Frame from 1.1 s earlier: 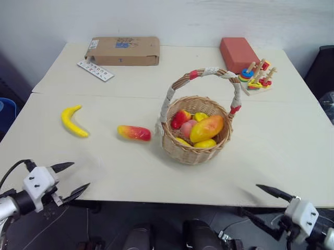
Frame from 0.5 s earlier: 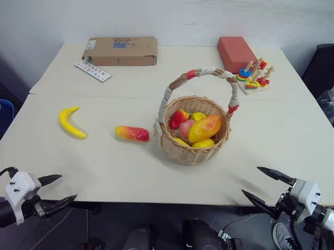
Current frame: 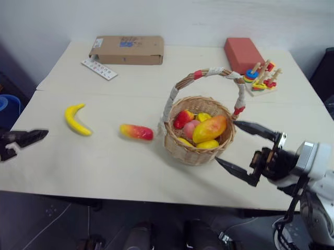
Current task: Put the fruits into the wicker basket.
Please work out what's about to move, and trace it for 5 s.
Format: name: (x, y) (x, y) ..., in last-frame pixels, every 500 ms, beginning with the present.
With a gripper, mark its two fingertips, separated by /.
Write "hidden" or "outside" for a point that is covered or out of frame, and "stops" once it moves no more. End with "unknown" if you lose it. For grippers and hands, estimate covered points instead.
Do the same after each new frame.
yellow banana: (74, 121) (72, 120) (87, 121) (150, 132) (197, 126) (196, 131) (195, 133) (194, 135) (191, 134) (195, 135) (196, 136)
long red-yellow mango: (137, 132) (135, 132) (137, 131) (141, 131) (139, 132) (140, 131) (141, 131) (141, 130) (156, 126) (186, 117) (204, 115)
wicker basket: (200, 122) (201, 122) (202, 121) (207, 122) (205, 121) (205, 121) (206, 121) (207, 121) (204, 121) (207, 121) (209, 121)
left gripper: (49, 131)/(45, 136) (79, 122)/(79, 125) (87, 122)/(87, 127) (141, 126)/(148, 137) (190, 110)/(197, 124) (178, 109)/(184, 126) (153, 113)/(155, 133) (128, 117)/(126, 139) (153, 116)/(152, 137) (179, 111)/(184, 132) (190, 110)/(198, 131)
right gripper: (233, 122)/(214, 157) (215, 98)/(202, 140) (222, 107)/(209, 142) (255, 120)/(238, 147) (264, 128)/(244, 153) (254, 129)/(235, 156) (240, 130)/(222, 159) (226, 131)/(210, 162) (229, 128)/(211, 158) (235, 129)/(217, 157) (238, 129)/(219, 154)

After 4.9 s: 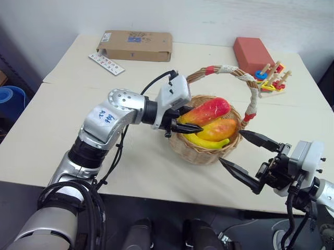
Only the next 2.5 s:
yellow banana: (196, 136) (195, 135) (194, 135) (201, 132) (287, 108) (287, 107)
long red-yellow mango: (204, 113) (203, 121) (203, 130) (208, 128) (292, 108) (291, 106)
wicker basket: (209, 121) (208, 121) (208, 120) (217, 119) (300, 107) (296, 116)
left gripper: (196, 109)/(204, 130) (167, 113)/(174, 136) (139, 117)/(144, 143) (135, 118)/(139, 145) (150, 114)/(152, 141) (149, 110)/(153, 137)
right gripper: (238, 131)/(218, 158) (238, 118)/(224, 138) (237, 104)/(229, 118) (243, 110)/(240, 114) outside (315, 121)/(313, 126)

